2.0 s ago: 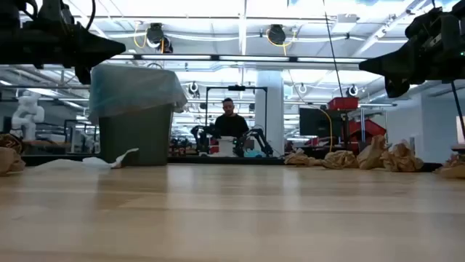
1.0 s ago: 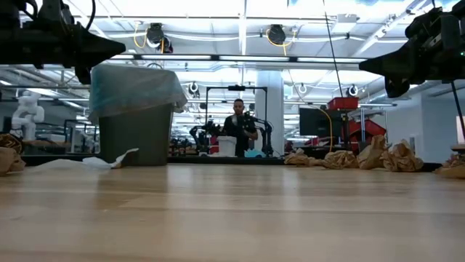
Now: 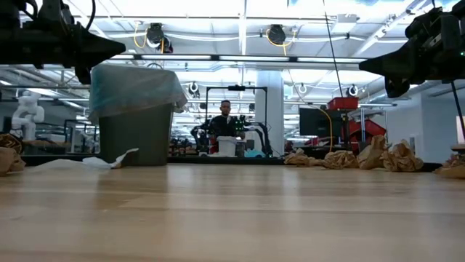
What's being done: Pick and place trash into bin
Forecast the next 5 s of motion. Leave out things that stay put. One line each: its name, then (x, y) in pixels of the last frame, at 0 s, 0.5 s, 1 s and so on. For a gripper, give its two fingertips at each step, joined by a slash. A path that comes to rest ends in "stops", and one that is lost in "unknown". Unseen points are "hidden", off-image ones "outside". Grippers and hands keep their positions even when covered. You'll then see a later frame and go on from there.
robot's left gripper: (126, 49)/(126, 49) (126, 49)/(126, 49) (126, 49)/(126, 49) (126, 50)/(126, 50) (121, 25)/(121, 25) outside outside outside (142, 6)/(142, 6) outside (169, 16)/(173, 14)
robot's right gripper: (360, 66)/(360, 66) (360, 66)/(360, 66) (360, 54)/(360, 54) outside outside outside outside outside stops

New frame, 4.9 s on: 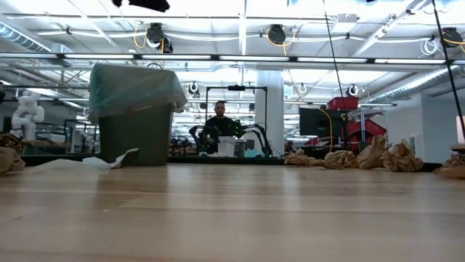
gray trash bin with plastic liner: (137, 114) (137, 114) (137, 114) (137, 114) (137, 114) (141, 106) (188, 89) (198, 80) (206, 86) (212, 96) (217, 99)
robot's left gripper: (167, 11)/(170, 8) (174, 25)/(177, 24) (171, 55)/(174, 54) (161, 72)/(163, 72) (162, 79)/(164, 81) (174, 82)/(175, 82) (204, 43)/(204, 43) (211, 25)/(211, 25) (224, 32)/(224, 32) (244, 47)/(244, 47) (248, 59)/(249, 58)

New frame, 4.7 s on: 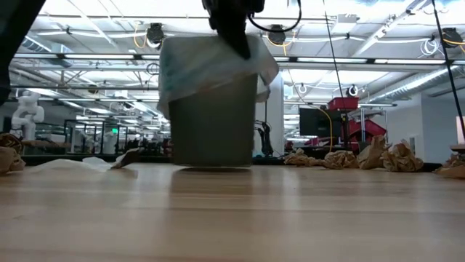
gray trash bin with plastic liner: (214, 100) (219, 99) stops
robot's left gripper: (246, 54)/(246, 54) (257, 54)/(258, 51) (269, 19)/(272, 9) (272, 2)/outside (280, 34)/(284, 24) (284, 37)/(289, 27) outside (224, 51)/(224, 51) (228, 95)/(228, 95) (240, 106)/(240, 106) (247, 102)/(247, 102)

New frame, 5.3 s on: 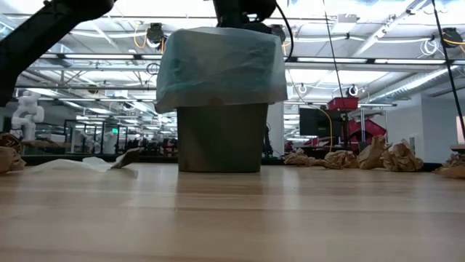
robot's left gripper: (247, 82)/(247, 82) (242, 36)/(242, 36) outside outside outside outside outside (195, 15)/(195, 15) (175, 30)/(175, 30) stops
robot's right gripper: outside outside outside outside outside outside (323, 0)/(323, 1) (307, 53)/(308, 56) (318, 104)/(322, 106) (319, 140)/(325, 140) (325, 158)/(330, 158)

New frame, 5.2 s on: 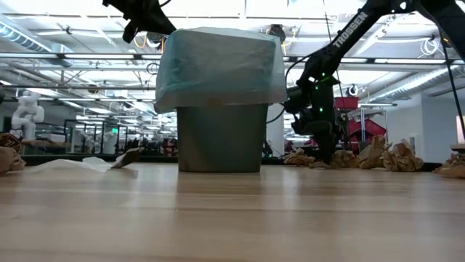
small brown paper scrap: (321, 164) (311, 111) (302, 57) (296, 25) hidden hidden hidden hidden hidden hidden hidden
robot's right gripper: (325, 164)/(330, 164) (329, 155)/(329, 155) (316, 71)/(316, 71) (271, 9)/(271, 9) (234, 19)/(234, 20) (222, 12)/(225, 21) (259, 33)/(262, 38) (287, 77)/(289, 78) (294, 119)/(300, 121) (293, 144)/(302, 145) (299, 159)/(304, 159)

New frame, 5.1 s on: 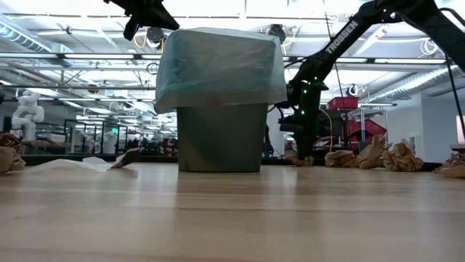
gray trash bin with plastic liner: (221, 100) (221, 100) (221, 100) (221, 100) (221, 100) (221, 100) (221, 100) (221, 100) (228, 100) (238, 98) (235, 95)
crumpled brown paper ball: (299, 159) (293, 97) (269, 39) (240, 9) (225, 24) hidden hidden hidden hidden hidden hidden
robot's left gripper: (179, 26)/(179, 26) (179, 26)/(179, 26) (179, 25)/(179, 25) (182, 17)/(182, 17) (183, 4)/(184, 3) (173, 4)/outside (149, 51)/(152, 45) (131, 102)/(135, 101) (145, 106)/(149, 105) (170, 113)/(175, 113) (145, 118)/(149, 119)
robot's right gripper: (300, 159)/(301, 159) (298, 96)/(298, 96) (270, 18)/(270, 18) (242, 10)/(243, 12) (232, 14)/(234, 24) (240, 2)/(243, 15) outside/(256, 11) (253, 1)/(257, 12) (254, 2)/(258, 13) (256, 3)/(259, 14) outside/(262, 9)

